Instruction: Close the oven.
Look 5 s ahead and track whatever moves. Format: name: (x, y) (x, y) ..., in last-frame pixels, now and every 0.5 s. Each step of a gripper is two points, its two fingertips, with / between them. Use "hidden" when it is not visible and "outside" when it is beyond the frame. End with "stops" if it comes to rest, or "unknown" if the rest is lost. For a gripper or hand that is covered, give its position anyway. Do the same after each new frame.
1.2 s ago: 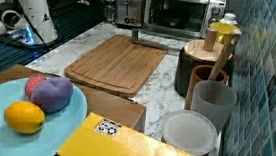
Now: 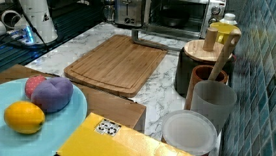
toaster oven glass door: (167, 37) (167, 37) (167, 37) (167, 37) (167, 37) (167, 37) (167, 37) (167, 36) (167, 35) (169, 28) (170, 21)
robot gripper: outside outside (157, 40)/(160, 41) (153, 44)/(157, 45) (149, 48)/(153, 49) (148, 46)/(152, 47) (147, 44)/(151, 45) (147, 42)/(151, 43) (147, 39)/(151, 40) (154, 28)/(157, 29) (160, 18)/(163, 19)

